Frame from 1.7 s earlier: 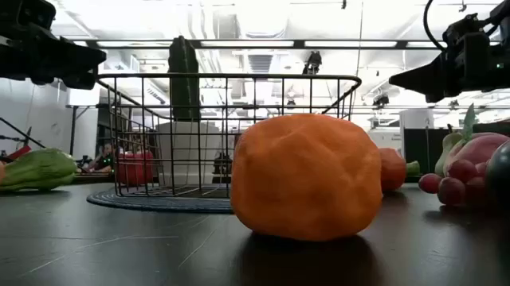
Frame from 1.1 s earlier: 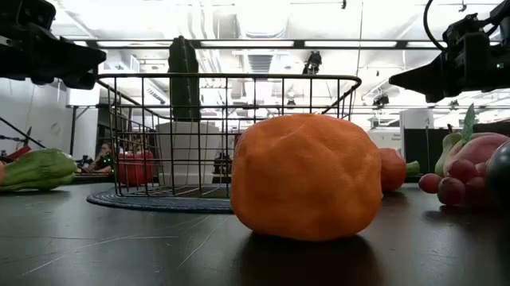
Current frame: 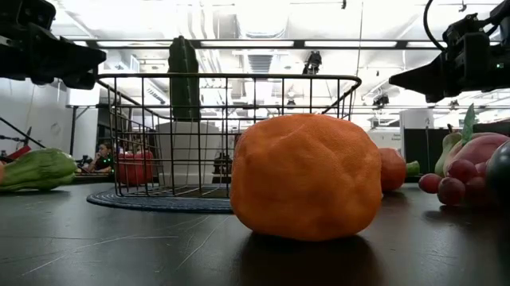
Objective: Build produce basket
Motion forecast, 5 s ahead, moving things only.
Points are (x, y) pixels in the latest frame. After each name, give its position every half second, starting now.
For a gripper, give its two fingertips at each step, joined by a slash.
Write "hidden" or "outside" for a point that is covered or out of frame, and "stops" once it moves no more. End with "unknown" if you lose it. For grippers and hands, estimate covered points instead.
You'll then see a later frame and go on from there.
left gripper: (106, 55)/(104, 57) (106, 55)/(104, 57) (105, 44)/(102, 46) (100, 0)/(97, 0) (107, 0)/(104, 0) (127, 12)/(124, 15) (142, 3)/(139, 6) (108, 56)/(105, 56) (74, 108)/(71, 107) (61, 139)/(38, 131) (58, 163)/(33, 154)
right gripper: (389, 79)/(391, 82) (389, 79)/(391, 82) (389, 78)/(391, 81) (389, 70)/(391, 73) (392, 47)/(394, 50) (399, 18)/(400, 21) (397, 22)/(398, 25) (395, 27)/(397, 30) (393, 32)/(396, 35) stops

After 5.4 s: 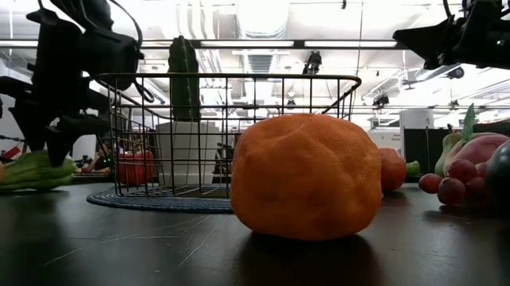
green squash: (36, 169) (75, 131) (114, 93) (198, 79) (212, 104) (214, 114) (205, 145) (198, 156) (207, 167) stops
left gripper: (56, 167)/(38, 159) (89, 124)/(77, 120) (122, 82)/(116, 80) (203, 67)/(197, 66) (219, 92)/(215, 89) (221, 102)/(216, 99) (209, 136)/(205, 133) (198, 144)/(195, 140) (194, 127)/(189, 124) outside outside
right gripper: (393, 33)/(395, 36) (393, 33)/(395, 36) (393, 33)/(395, 36) (391, 41)/(393, 43) (391, 43)/(393, 45) (389, 51)/(391, 53) (389, 51)/(391, 53) (389, 51)/(391, 53) (390, 47)/(391, 51) (394, 27)/(390, 38) (399, 6)/(389, 25)

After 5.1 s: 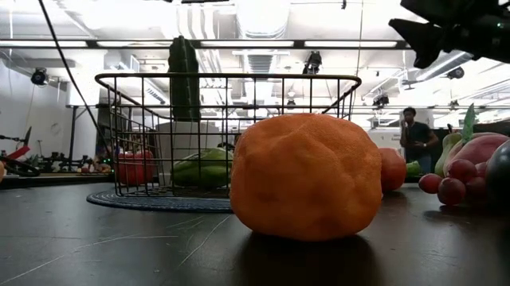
red apple: (385, 169) (385, 169) (385, 169) (385, 169) (383, 169) (381, 168) (379, 168) (378, 168) (369, 139) (360, 110) (333, 70)
left gripper: outside outside outside (193, 0)/(187, 0) (197, 3)/(192, 1) (201, 5)/(197, 2) stops
right gripper: (400, 2)/(389, 22) (397, 50)/(392, 62) (395, 97)/(396, 101) (392, 145)/(399, 141) (386, 149)/(392, 147) (380, 154)/(384, 154) (379, 154)/(384, 154) (379, 153)/(385, 152) (370, 128)/(378, 124) (361, 102)/(371, 97) (332, 61)/(347, 60)

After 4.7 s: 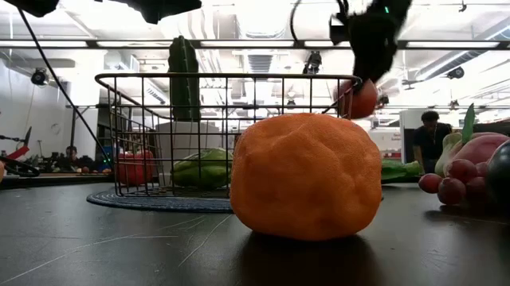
red apple: (356, 98) (317, 52) (261, 59) (261, 94) (261, 123) hidden hidden hidden hidden hidden hidden
left gripper: (202, 6)/(198, 2) (202, 6)/(198, 2) (202, 6)/(198, 2) (202, 6)/(198, 2) (202, 6)/(198, 2) (202, 6)/(198, 2) (202, 6)/(198, 2) (202, 6)/(198, 2) (202, 6)/(198, 2) (196, 0)/(191, 0) (180, 9)/(166, 0)
right gripper: (358, 91)/(368, 86) (316, 41)/(332, 42) (257, 45)/(281, 58) (251, 85)/(281, 89) (251, 118)/(281, 116) (252, 147)/(281, 145) (251, 160)/(282, 158) (249, 161)/(282, 160) (255, 102)/(274, 106) (307, 37)/(311, 36) (324, 25)/(329, 23)

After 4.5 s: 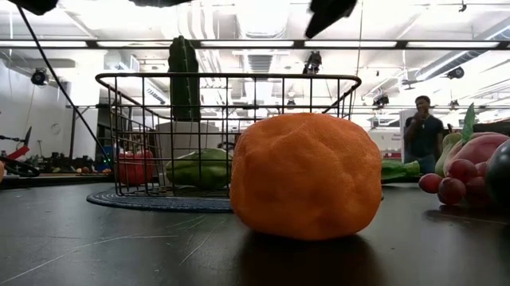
tan potato: (0, 172) (0, 172) (0, 172) (0, 172) (0, 172) (0, 172) hidden hidden (6, 101) (128, 23) hidden
left gripper: (196, 0)/(191, 0) (180, 9)/(166, 0) (163, 17)/(140, 0) (120, 17)/(86, 16) (19, 85)/(11, 86) (0, 124)/(0, 125) (0, 145)/(0, 146) (0, 164)/(0, 165) (2, 125)/(0, 116) (131, 23)/(124, 21) outside
right gripper: (307, 37)/(311, 36) (324, 25)/(329, 23) (340, 14)/(348, 10) (355, 5)/(363, 0) (357, 7)/(365, 0) (356, 11)/(363, 6) (355, 13)/(363, 7) (355, 13)/(363, 8) (355, 13)/(363, 8) (355, 11)/(361, 6) (355, 15)/(361, 10)

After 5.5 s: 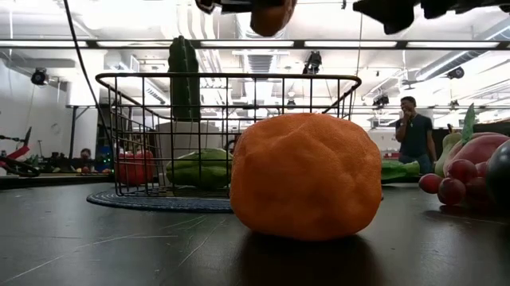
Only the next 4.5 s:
tan potato: (273, 9) (277, 17) (277, 17) (277, 16) (278, 19) (291, 49) (297, 96) hidden hidden hidden
left gripper: (283, 2)/(278, 0) (287, 10)/(281, 7) (286, 15)/(281, 10) (286, 13)/(281, 9) (286, 12)/(280, 14) (278, 41)/(273, 45) (273, 44)/(269, 47) (273, 41)/(269, 45) (274, 39)/(270, 43) (275, 37)/(270, 42)
right gripper: (353, 7)/(363, 0) (331, 0)/(339, 0) (303, 0)/(307, 0) (287, 0)/(288, 0) (280, 2)/(280, 0) (288, 25)/(287, 19) (289, 75)/(287, 71) (295, 78)/(293, 70) (302, 67)/(302, 55) (308, 59)/(308, 43)

